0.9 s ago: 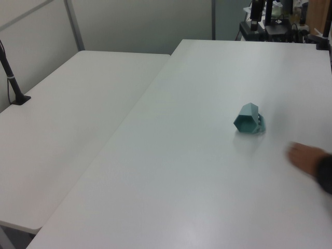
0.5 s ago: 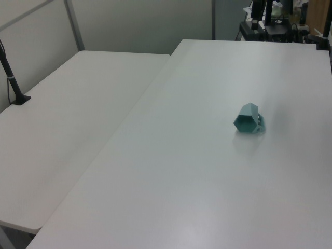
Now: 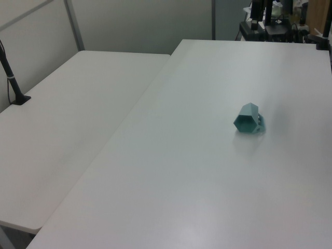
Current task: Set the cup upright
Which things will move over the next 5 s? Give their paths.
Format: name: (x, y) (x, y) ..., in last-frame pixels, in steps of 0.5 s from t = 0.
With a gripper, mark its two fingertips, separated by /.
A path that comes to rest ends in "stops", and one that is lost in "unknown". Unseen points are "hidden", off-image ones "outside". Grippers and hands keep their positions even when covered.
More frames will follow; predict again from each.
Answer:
teal hexagonal cup: (248, 119) (248, 119) (248, 119) (248, 119) (248, 119) (248, 119) (248, 119) (248, 118) (248, 117) (243, 102) (232, 85)
gripper: (259, 21)/(254, 29) (253, 32)/(246, 44) (251, 58)/(245, 80) (245, 90)/(240, 116) (244, 98)/(239, 122) (248, 96)/(243, 120) (249, 99)/(245, 118) (247, 106)/(247, 109) (247, 106)/(246, 109) (244, 93)/(244, 95) (235, 72)/(235, 72)

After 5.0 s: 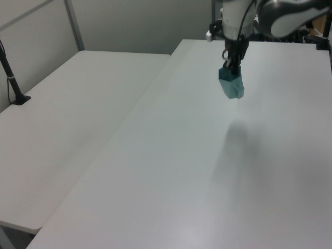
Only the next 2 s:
teal hexagonal cup: (231, 83) (229, 89) (235, 100) (235, 104) (235, 106)
gripper: (235, 71)/(234, 72) (233, 80)/(233, 80) (240, 92)/(240, 92) (240, 96)/(240, 97) (242, 96)/(237, 98)

